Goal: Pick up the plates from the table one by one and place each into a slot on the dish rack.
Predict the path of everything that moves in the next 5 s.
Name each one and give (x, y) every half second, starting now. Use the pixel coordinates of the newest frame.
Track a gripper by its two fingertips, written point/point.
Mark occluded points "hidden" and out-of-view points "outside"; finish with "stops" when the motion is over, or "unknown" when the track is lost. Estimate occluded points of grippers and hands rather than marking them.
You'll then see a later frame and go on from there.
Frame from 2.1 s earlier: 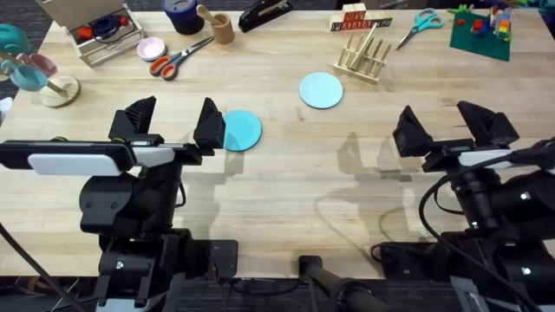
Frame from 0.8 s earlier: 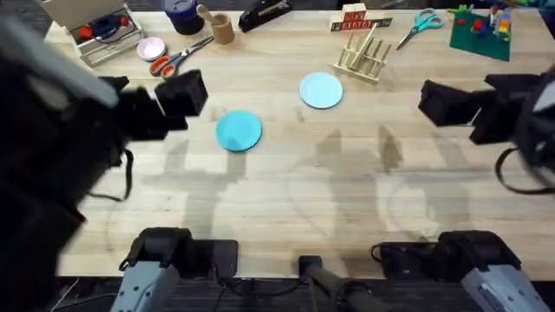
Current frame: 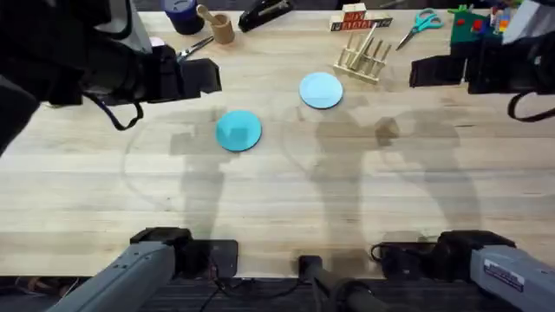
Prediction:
robot's left gripper: (156, 93)/(204, 85) (191, 85)/(191, 85) (207, 95)/(207, 95) (208, 102)/(208, 102) (216, 116)/(216, 116) (223, 122)/(223, 122) (228, 128)/(228, 128) (232, 127)/(232, 127) stops
robot's right gripper: (417, 79)/(467, 77) (416, 79)/(466, 78) (416, 79)/(466, 78) (416, 79)/(466, 78) (416, 79)/(466, 77) (416, 79)/(466, 77) (416, 79)/(466, 77) (416, 79)/(466, 77) (382, 81)/(420, 87) (303, 85)/(333, 89) (254, 107)/(284, 110)

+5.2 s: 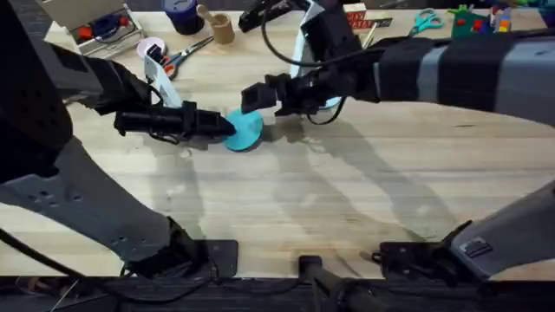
teal plate: (242, 129) (242, 129) (240, 128) (246, 123) (286, 104) (326, 85) (373, 59) (406, 31) (400, 21) (395, 25) (389, 29)
robot's left gripper: (232, 127)/(232, 127) (232, 127)/(232, 127) (232, 127)/(232, 127) (230, 126)/(230, 126) (223, 114)/(223, 114) (220, 84)/(220, 84) (220, 55)/(261, 81) (215, 54)/(257, 81) stops
robot's right gripper: (246, 109)/(276, 112) (237, 118)/(264, 122) (240, 123)/(254, 125) (246, 123)/(246, 123) (276, 89)/(276, 89) (335, 82)/(335, 82) (401, 48)/(401, 48) (423, 14)/(423, 14) outside (405, 6)/(405, 6) (399, 11)/(399, 11)

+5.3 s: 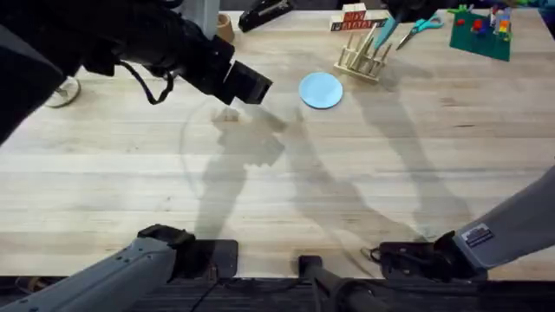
teal plate: (386, 32) (385, 35) (383, 38) (381, 41) (376, 48) stops
robot's right gripper: (404, 14)/(404, 14) (415, 15)/(416, 15) (412, 14)/(412, 14) (396, 26)/(396, 26) (387, 37)/(388, 37) (386, 39)/(386, 39) (383, 38)/(388, 40) (384, 41)/(392, 44) outside/(447, 11) (427, 10)/(489, 28) (442, 25)/(505, 48)

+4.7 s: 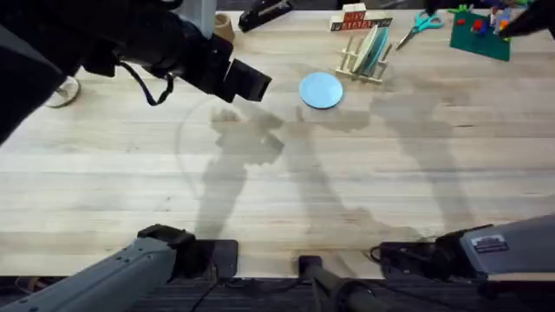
robot's left gripper: (210, 56)/(255, 80) (216, 59)/(260, 79) (224, 60)/(268, 77) (260, 53)/(260, 53) (307, 50)/(307, 50) (320, 55)/(320, 55) (314, 65)/(314, 65) (313, 74)/(313, 74) (312, 75)/(312, 75) (311, 84)/(311, 84) (309, 86)/(309, 86)
robot's right gripper: (440, 10)/(506, 29) (423, 48)/(476, 71) (398, 84)/(433, 105) (395, 81)/(428, 100) stops

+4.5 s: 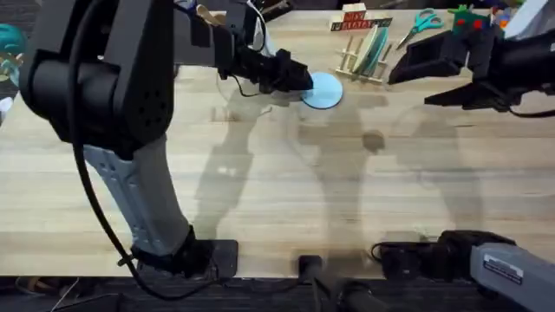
robot's right gripper: (395, 80)/(428, 98) (395, 80)/(428, 99) (395, 81)/(428, 99) (395, 81)/(428, 100) (395, 81)/(428, 100) (395, 81)/(428, 100) (383, 83)/(415, 102) (355, 90)/(382, 108) (330, 87)/(356, 103) (321, 80)/(344, 95) (321, 85)/(332, 92)

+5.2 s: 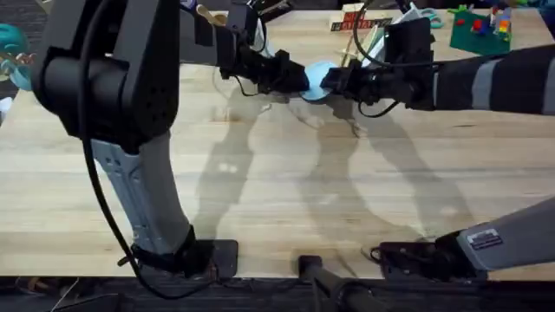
light blue plate: (317, 81) (317, 81) (336, 72) (370, 71) (413, 45) (421, 40) (423, 18) (398, 30) (402, 29) (416, 30) (406, 41)
robot's left gripper: (307, 86)/(307, 86) (306, 85)/(306, 85) (292, 87)/(292, 87) (267, 53)/(267, 53) (252, 25)/(252, 25) (220, 17)/(272, 34) stops
robot's right gripper: (327, 86)/(327, 86) (327, 86)/(327, 86) (345, 78)/(346, 78) (381, 73)/(381, 73) (432, 49)/(432, 49) (440, 47)/(440, 47) (455, 8)/(455, 8) (413, 18)/(413, 18) (418, 18)/(418, 18) (432, 20)/(432, 20) (418, 36)/(418, 36)

